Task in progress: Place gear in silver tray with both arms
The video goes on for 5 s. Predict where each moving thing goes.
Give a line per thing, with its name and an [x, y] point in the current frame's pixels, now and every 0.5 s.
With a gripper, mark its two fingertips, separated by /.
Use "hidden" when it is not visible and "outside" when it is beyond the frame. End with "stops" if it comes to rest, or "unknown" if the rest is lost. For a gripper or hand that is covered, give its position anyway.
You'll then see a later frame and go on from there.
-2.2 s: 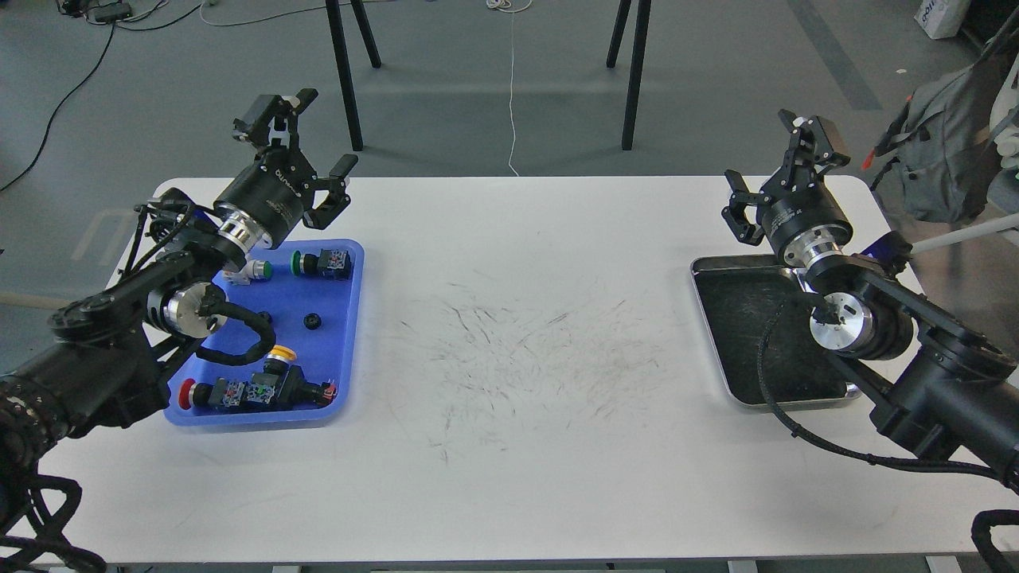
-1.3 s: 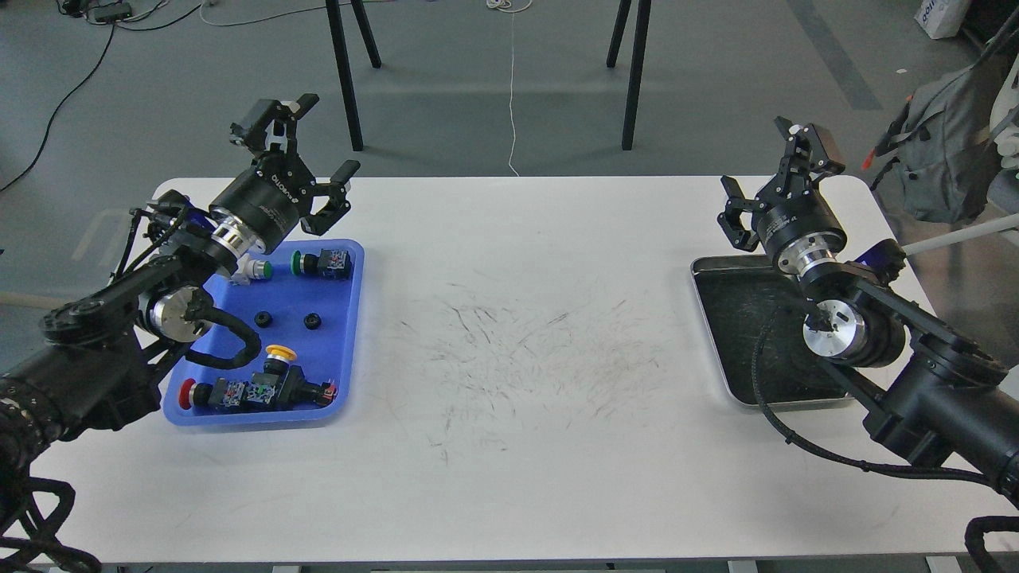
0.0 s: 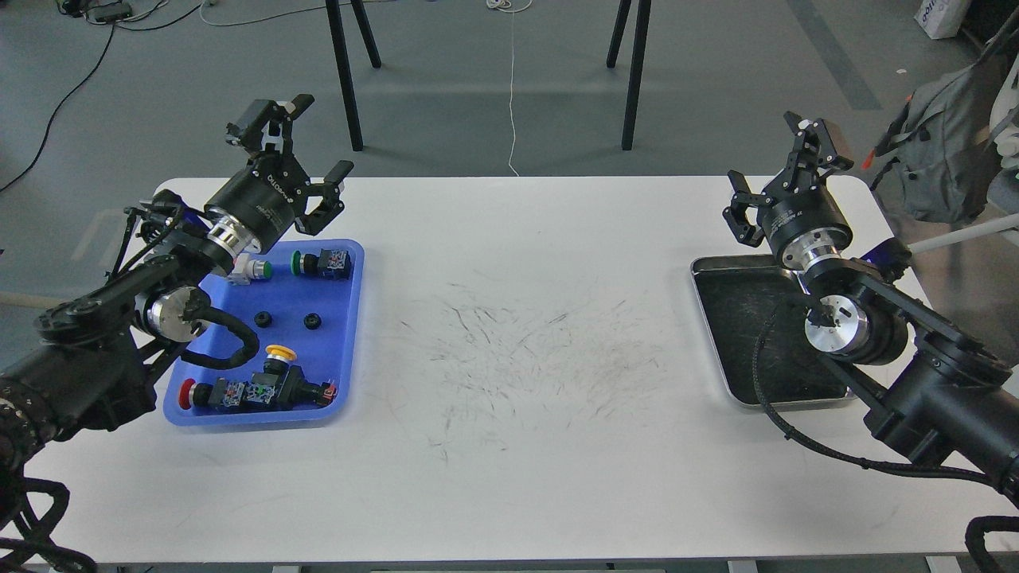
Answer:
robot's left gripper: [308, 103]/[344, 163] [314, 104]/[347, 165] [293, 90]/[329, 151] [310, 86]/[352, 147] [292, 93]/[330, 153] [313, 117]/[330, 178] [286, 127]/[282, 179] [281, 210]/[254, 242] [269, 278]/[224, 284] [273, 293]/[224, 292] [290, 313]/[245, 301]
robot's right gripper: [786, 116]/[733, 169] [783, 118]/[731, 171] [782, 121]/[731, 173] [781, 122]/[730, 174] [783, 124]/[731, 176] [783, 125]/[731, 177] [784, 131]/[732, 182] [777, 135]/[726, 186] [768, 137]/[718, 188] stops

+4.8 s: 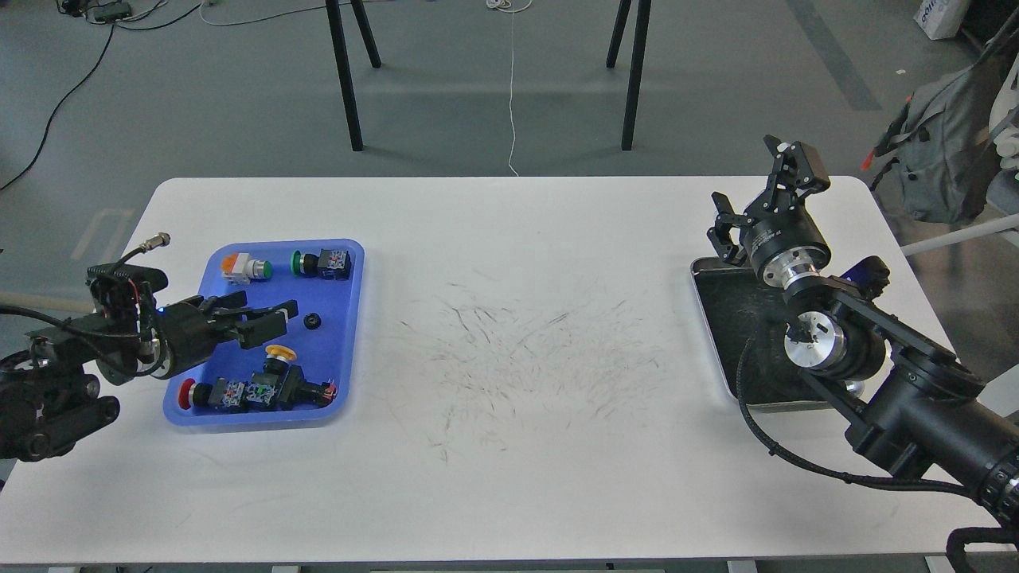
small black gear: hidden hidden [263, 318] [265, 318] [268, 317] [272, 317] [292, 286] [322, 238] [424, 243] [573, 315] [618, 356]
robot's left gripper: [293, 308]/[246, 298] [289, 313]/[246, 298] [289, 317]/[256, 304] [276, 324]/[255, 315] [272, 322]/[256, 315] [277, 320]/[263, 314] [293, 299]/[279, 293] [323, 235]/[316, 231] [430, 240]/[427, 237] [599, 324]/[596, 319] [628, 360]/[624, 355]
robot's right gripper: [767, 139]/[718, 190] [766, 140]/[718, 191] [766, 141]/[718, 192] [764, 141]/[716, 192] [762, 141]/[714, 193] [760, 142]/[713, 193] [761, 144]/[713, 195] [759, 142]/[712, 194] [766, 123]/[718, 176] [770, 87]/[723, 144] [767, 75]/[722, 134]

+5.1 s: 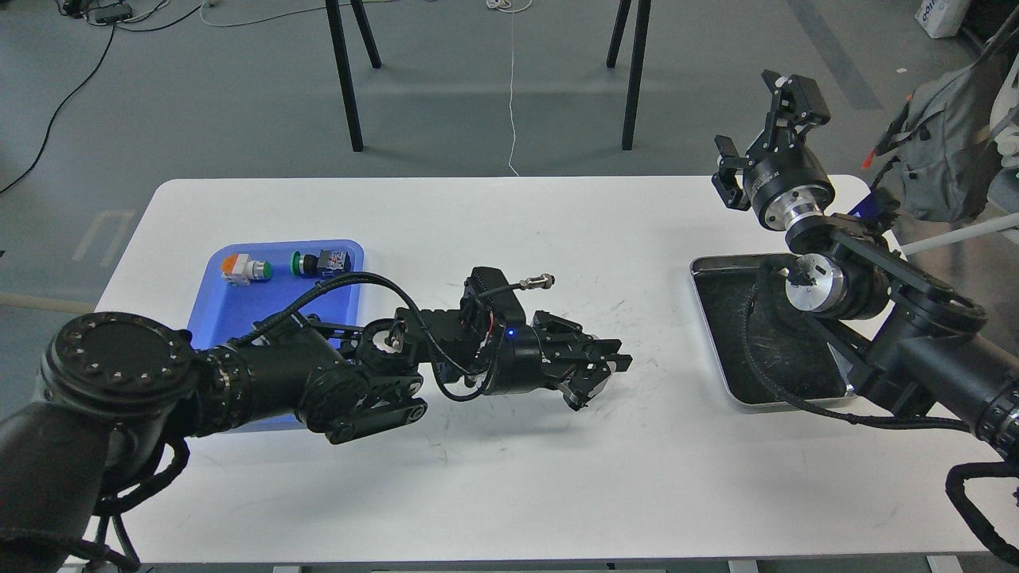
small black gear: [623, 361] [616, 374] [611, 379] [594, 372] [592, 371] [592, 371] [592, 371] [592, 371] hidden hidden hidden
robot's left gripper: [624, 359]/[621, 354] [620, 370]/[616, 364] [617, 384]/[607, 369] [624, 390]/[601, 360] [631, 232]/[587, 218] [397, 33]/[381, 79] [285, 18]/[298, 83] [272, 46]/[307, 115] [313, 54]/[349, 122] [316, 47]/[357, 114] [309, 46]/[354, 113]
robot's right gripper: [764, 74]/[720, 133] [764, 77]/[720, 135] [753, 80]/[712, 139] [754, 82]/[714, 141] [747, 104]/[715, 166] [687, 145]/[693, 202] [614, 243]/[654, 264] [566, 324]/[610, 304] [574, 368]/[607, 330] [583, 392]/[604, 345] [598, 394]/[616, 349]

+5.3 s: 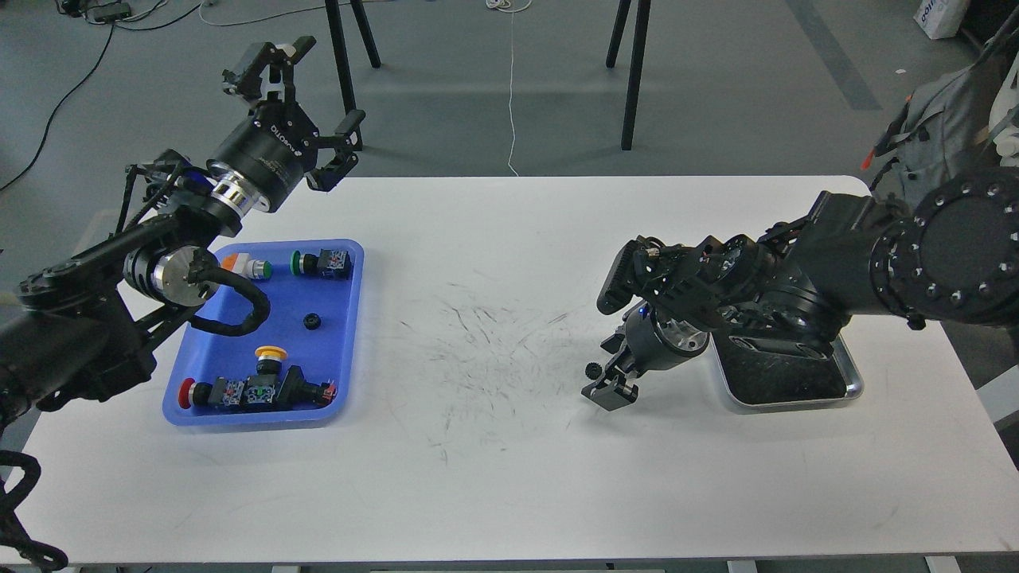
small black gear: [592, 371] [592, 371] [592, 371] [592, 371] [588, 349] [640, 288] [736, 293] [745, 351] [746, 345] [731, 340] [749, 318]
robot's left gripper: [307, 44]/[354, 111] [305, 45]/[352, 111] [301, 48]/[348, 114] [297, 49]/[344, 115] [298, 49]/[345, 115] [303, 53]/[348, 118] [306, 65]/[350, 130] [301, 79]/[345, 142] [300, 81]/[344, 143] [301, 90]/[345, 152] [279, 78]/[330, 139]
robot's right gripper: [592, 395]/[609, 355] [594, 385]/[606, 356] [594, 381]/[606, 355] [591, 383]/[599, 366] [594, 357]/[594, 356] [632, 282]/[633, 281] [746, 294]/[747, 293] [778, 304]/[779, 304] [774, 303]/[784, 296] [753, 295]/[775, 282] [712, 254]/[744, 240]

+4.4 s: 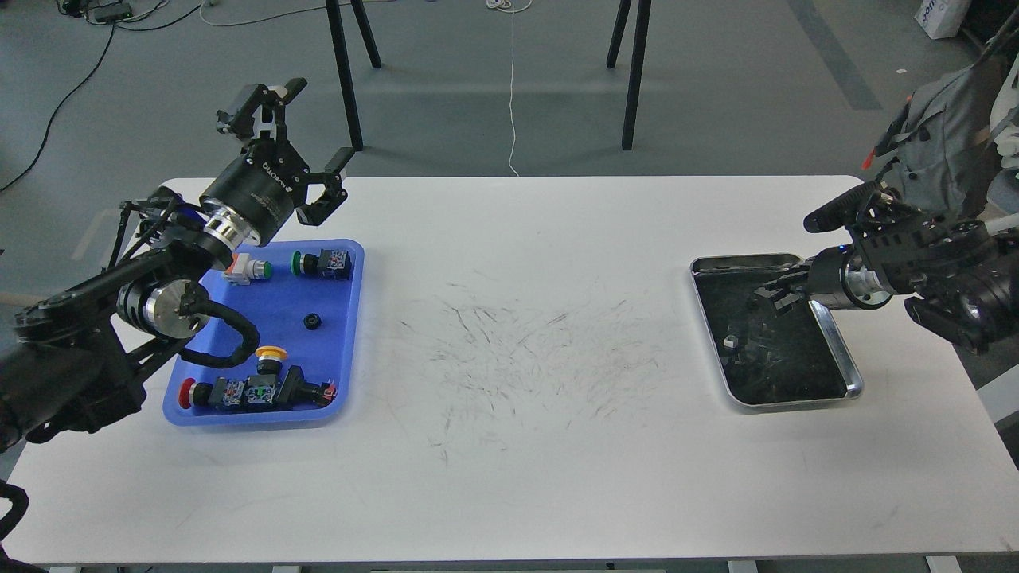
small black gear: [729, 342] [747, 320] [756, 309] stops
robot's left gripper: [299, 86]/[343, 148] [284, 81]/[333, 143] [223, 42]/[285, 101] [256, 60]/[318, 119] [326, 109]/[358, 176] [326, 151]/[328, 202] [344, 226]/[319, 253] [339, 290]/[297, 279] [340, 307]/[299, 281] [337, 312]/[300, 286] [336, 322]/[301, 299]
robot's right gripper: [755, 295]/[777, 282] [721, 267]/[753, 252] [682, 208]/[714, 202] [672, 175]/[705, 174] [668, 118]/[698, 128] [701, 38]/[716, 84] [774, 47]/[756, 106] [766, 57]/[745, 115] [766, 58]/[745, 116] [790, 51]/[758, 109] [793, 48]/[761, 106]

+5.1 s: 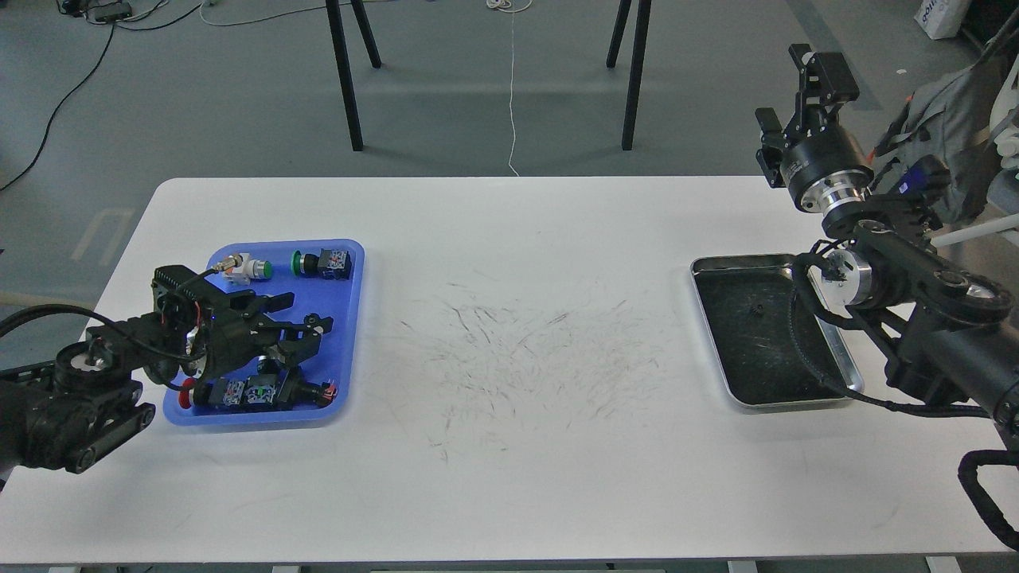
small black gear: [312, 322] [312, 322] [312, 322] [310, 319] [313, 296] [388, 250] [539, 320] [628, 433] [604, 407] [606, 397] [610, 388]
robot's left gripper: [331, 323]/[297, 301] [320, 325]/[295, 310] [318, 322]/[301, 311] [315, 317]/[308, 312] [291, 298]/[286, 295] [383, 232]/[381, 231] [561, 329]/[559, 327] [636, 438]/[634, 434] [605, 406]/[604, 403] [613, 393]/[611, 390] [612, 391]/[606, 381]
robot's right gripper: [793, 48]/[761, 106] [792, 49]/[759, 107] [791, 56]/[759, 114] [788, 65]/[758, 122] [785, 67]/[756, 124] [789, 54]/[759, 112] [783, 60]/[753, 117] [779, 63]/[751, 120] [778, 61]/[750, 119] [777, 65]/[749, 122] [768, 70]/[743, 126]

